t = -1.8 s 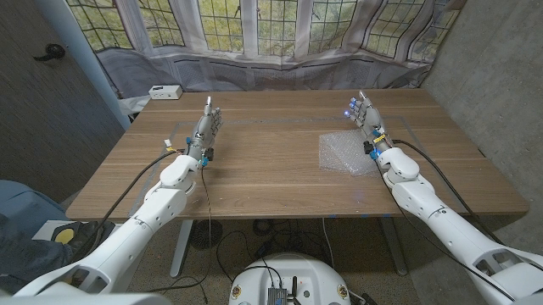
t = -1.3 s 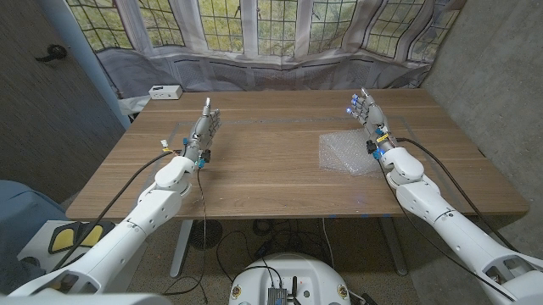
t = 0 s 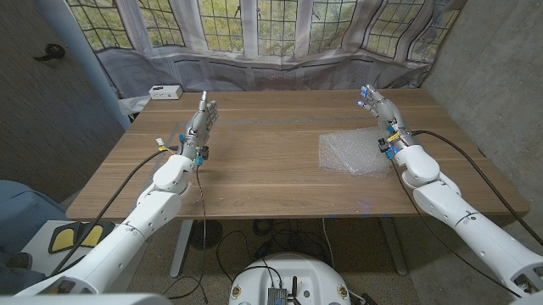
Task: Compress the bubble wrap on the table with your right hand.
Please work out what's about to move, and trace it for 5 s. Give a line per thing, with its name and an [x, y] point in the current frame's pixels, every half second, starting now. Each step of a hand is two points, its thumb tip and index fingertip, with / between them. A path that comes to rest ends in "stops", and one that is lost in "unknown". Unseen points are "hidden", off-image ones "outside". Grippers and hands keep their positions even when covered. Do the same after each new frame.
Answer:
left robot hand: [204, 92]/[215, 102] [210, 91]/[221, 100] [211, 89]/[222, 98] stops
right robot hand: [368, 85]/[362, 88] [366, 86]/[367, 88] [361, 88]/[367, 85] [357, 93]/[367, 86] [354, 98]/[367, 87] [350, 103]/[363, 89] [346, 109]/[359, 92] [343, 114]/[356, 95] [343, 119]/[356, 98] [343, 124]/[354, 102] [343, 129]/[353, 106]

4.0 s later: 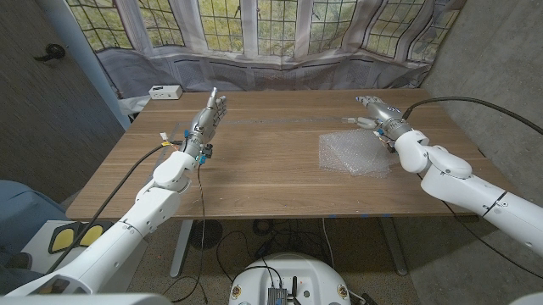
right robot hand: [343, 119]/[356, 98] [343, 124]/[354, 102] [343, 129]/[353, 106] [339, 135]/[353, 112] [339, 140]/[353, 117] [340, 143]/[354, 121] [341, 147]/[355, 125] [342, 151]/[356, 128] [344, 152]/[356, 130] [347, 151]/[356, 130] [350, 149]/[356, 130]

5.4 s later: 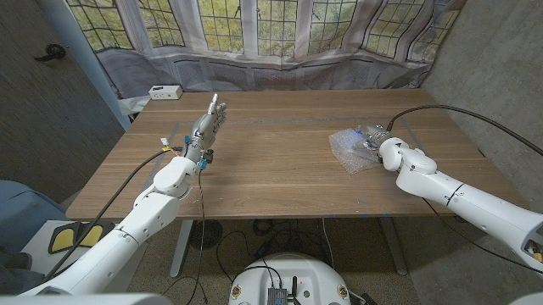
clear bubble wrap sheet: [357, 148] [355, 147] [355, 144] [355, 139] [355, 134] [355, 128] [356, 124] stops
right robot hand: [353, 147]/[356, 130] [353, 145]/[355, 132] [353, 142]/[355, 131] [354, 135]/[355, 125] [355, 129]/[355, 119] [356, 121]/[354, 113] [357, 116]/[354, 108] stops

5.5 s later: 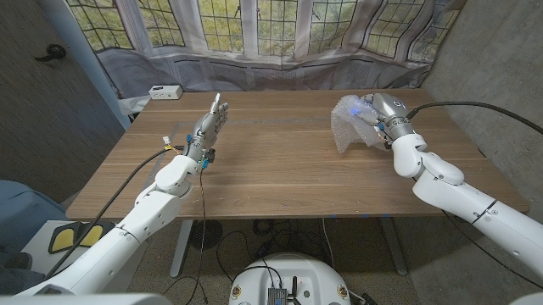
clear bubble wrap sheet: [357, 123] [359, 123] [361, 124] [363, 125] [363, 125] [362, 124] [362, 125] [363, 128] [362, 132] [360, 136] [359, 139]
right robot hand: [356, 114]/[354, 108] [358, 114]/[355, 108] [360, 114]/[357, 108] [361, 114]/[359, 108] [360, 114]/[359, 107] [359, 114]/[359, 106] [359, 115]/[359, 107] [358, 118]/[358, 111] [357, 122]/[357, 115] [356, 128]/[356, 120] [355, 131]/[355, 123]

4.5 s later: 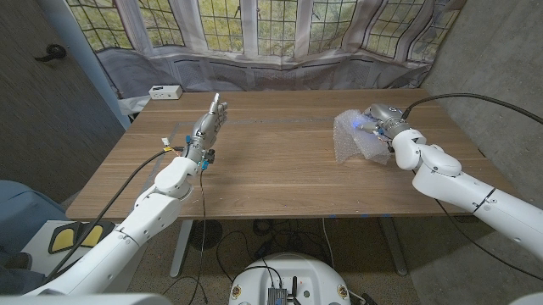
clear bubble wrap sheet: [360, 136] [359, 139] [356, 141] [353, 144] [351, 146] stops
dark wooden door: [51, 106] [51, 106] [51, 106] [51, 106] [51, 106] [51, 106] [50, 105] [46, 105] [42, 105] [37, 105] [31, 107]
right robot hand: [356, 128]/[356, 120] [355, 131]/[355, 123] [353, 134]/[354, 126] [352, 137]/[352, 129] [350, 140]/[350, 132] [348, 143]/[351, 132] [345, 144]/[352, 130] [341, 141]/[351, 126] [337, 135]/[350, 121] [333, 128]/[349, 115] [334, 113]/[349, 104]

